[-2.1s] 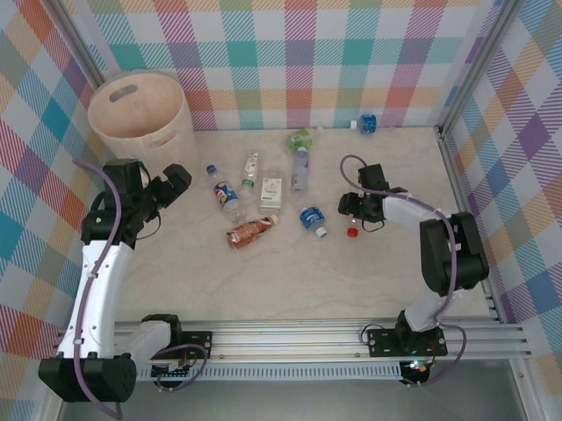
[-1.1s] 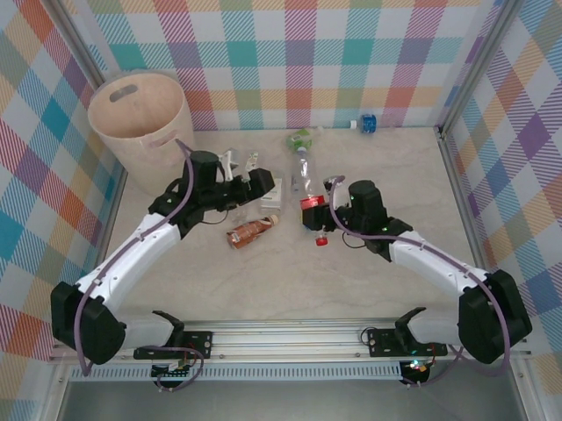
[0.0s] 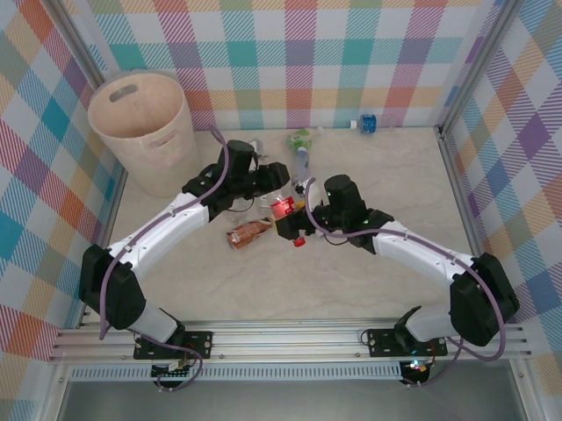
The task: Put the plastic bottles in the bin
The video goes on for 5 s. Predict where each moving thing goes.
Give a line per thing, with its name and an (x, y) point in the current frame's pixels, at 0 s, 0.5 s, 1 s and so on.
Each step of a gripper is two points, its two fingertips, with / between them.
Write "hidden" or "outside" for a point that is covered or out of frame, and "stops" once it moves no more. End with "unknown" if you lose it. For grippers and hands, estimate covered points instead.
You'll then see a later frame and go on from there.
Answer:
red-label cola bottle: (279, 201) (259, 186) (236, 168) (200, 126) (160, 75) (156, 87) (155, 104) hidden hidden hidden hidden
robot's left gripper: (273, 180)/(286, 174) (258, 175)/(272, 169) (226, 154)/(240, 147) (166, 88)/(185, 80) (120, 42)/(141, 33) (102, 55)/(123, 45) (141, 83)/(162, 76) (144, 84)/(170, 73) (141, 85)/(169, 69) (139, 87)/(167, 64) (192, 161)/(219, 141)
robot's right gripper: (274, 223)/(290, 210) (285, 224)/(304, 202) (307, 204)/(336, 189) (320, 196)/(353, 188) (321, 194)/(354, 187) (322, 198)/(355, 190) (318, 201)/(350, 193) (316, 203)/(348, 195) (316, 203)/(348, 195) (316, 202)/(349, 197) (319, 202)/(352, 199)

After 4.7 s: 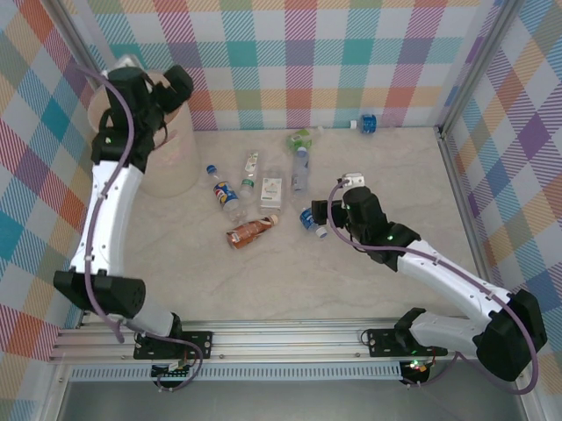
blue-capped Pepsi bottle: (227, 196) (227, 196) (227, 196) (227, 196) (227, 192) (226, 179) (224, 156) (222, 133) (218, 114) (179, 98) (141, 82)
robot's left gripper: (152, 98)/(181, 76) (195, 178)/(223, 159) (202, 198)/(229, 181) (207, 200)/(231, 186) (211, 194)/(226, 184) (215, 172)/(229, 166) (230, 150)/(245, 147) (232, 129)/(247, 126) (210, 101)/(229, 100) (141, 59)/(163, 55) (109, 60)/(130, 54)
robot's right gripper: (318, 202)/(350, 198) (319, 202)/(352, 200) (321, 204)/(353, 203) (325, 205)/(358, 204) (326, 205)/(359, 204) (326, 205)/(359, 204) (326, 205)/(359, 204) (315, 204)/(346, 199) (307, 204)/(335, 198) stops

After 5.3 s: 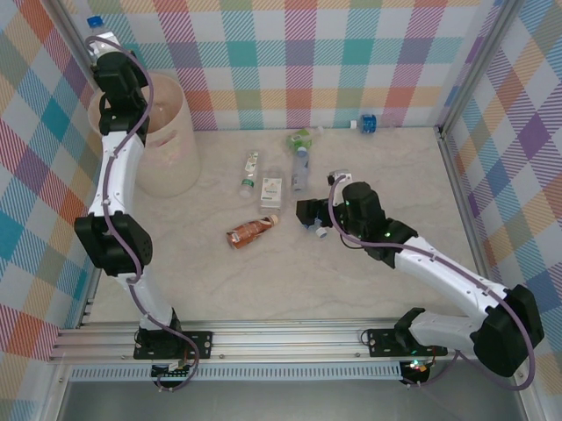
blue-capped Pepsi bottle: (118, 73) (112, 84) hidden hidden hidden (133, 137) stops
blue-label bottle with white cap: (309, 215) (309, 215) (309, 215) (309, 215) (309, 215) (309, 215) (309, 215) (310, 215) (313, 215) (317, 206) (317, 202)
robot's left gripper: (101, 63)/(120, 56) (86, 79)/(108, 71) (69, 105)/(93, 88) (74, 114)/(98, 88) (125, 107)/(153, 82) (188, 127)/(219, 109) (195, 139)/(224, 121) (196, 153)/(225, 136) (213, 161)/(240, 145) (237, 177)/(260, 162) (281, 193)/(302, 183)
robot's right gripper: (300, 203)/(328, 198) (299, 202)/(328, 196) (301, 201)/(330, 195) (305, 202)/(334, 197) (312, 203)/(342, 200) (316, 214)/(346, 214) (305, 225)/(334, 220) (300, 226)/(326, 220) (304, 228)/(323, 224) (309, 220)/(327, 216) (309, 213)/(326, 211)

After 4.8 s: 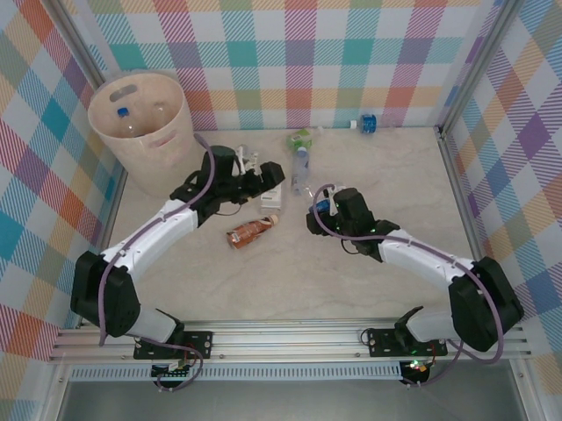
blue-label bottle with white cap: (319, 203) (315, 200) (307, 200) (304, 202) (302, 201) (284, 195) (252, 169) (215, 132) (160, 86) (140, 87) hidden
robot's left gripper: (261, 187)/(283, 175) (294, 201)/(315, 191) (296, 187)/(317, 180) (297, 187)/(312, 182) (294, 185)/(309, 180) (277, 179)/(292, 173) (245, 161)/(261, 155) (199, 114)/(219, 108) (136, 66)/(159, 57) (103, 74)/(124, 63) (107, 106)/(137, 89)
robot's right gripper: (310, 217)/(328, 214) (305, 210)/(322, 208) (296, 213)/(311, 210) (294, 216)/(312, 212) (295, 217)/(319, 209) (308, 212)/(334, 203) (313, 209)/(340, 202) (314, 208)/(342, 202) (312, 210)/(339, 203) stops

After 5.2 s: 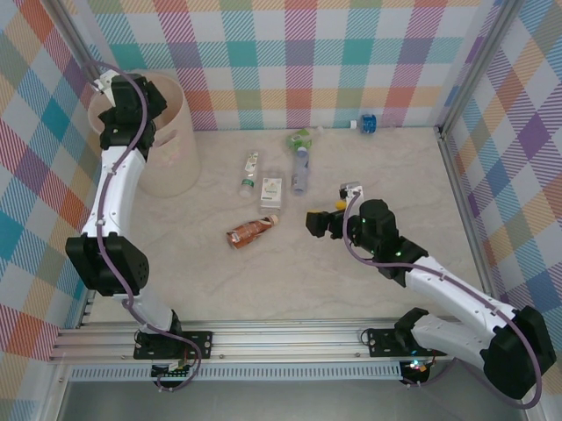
brown coffee bottle: (250, 232) (250, 232) (250, 232) (250, 232) (250, 232) (250, 231) (251, 230) (251, 228) (255, 211) (254, 187) (245, 146)
robot's left gripper: (114, 113)/(144, 93) (133, 110)/(164, 90) (185, 113)/(223, 109) (226, 178)/(255, 192) (239, 215)/(260, 237) (242, 221)/(257, 241) (245, 225)/(256, 240) (247, 222)/(258, 232) (250, 208)/(262, 215) (249, 184)/(261, 188) (242, 150)/(254, 151)
robot's right gripper: (308, 212)/(334, 205) (311, 211)/(338, 206) (312, 211)/(340, 206) (313, 212)/(341, 209) (315, 211)/(344, 208) (314, 211)/(343, 208) (315, 213)/(344, 210) (314, 215)/(344, 211) (304, 217)/(329, 208) (293, 222)/(315, 211) (284, 214)/(304, 201)

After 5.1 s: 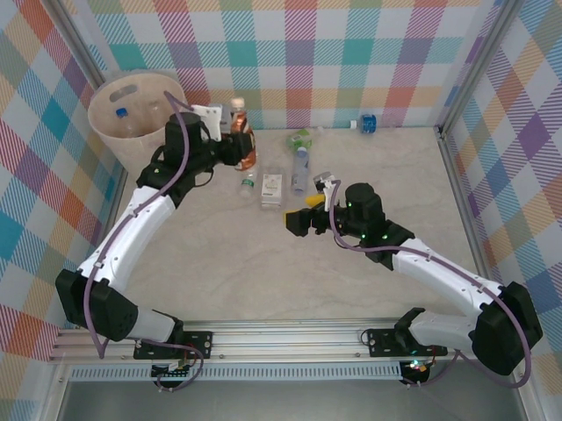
brown coffee bottle: (242, 137) (183, 86) (131, 61) (123, 69) (135, 96) (146, 122) hidden hidden hidden (155, 138) (155, 138)
robot's left gripper: (236, 137)/(249, 137) (169, 83)/(185, 77) (116, 59)/(132, 50) (113, 69)/(126, 60) (112, 90)/(133, 71) (112, 93)/(137, 69) (132, 93)/(160, 71) (170, 102)/(200, 82) (212, 143)/(244, 132) (241, 172)/(272, 168) (256, 189)/(285, 189)
robot's right gripper: (284, 214)/(304, 201) (284, 213)/(306, 200) (285, 213)/(307, 201) (283, 214)/(306, 203) (281, 213)/(304, 202) (289, 211)/(313, 200) (306, 205)/(335, 201) (316, 207)/(345, 207) (313, 206)/(342, 208) (315, 207)/(344, 209) (320, 205)/(349, 208)

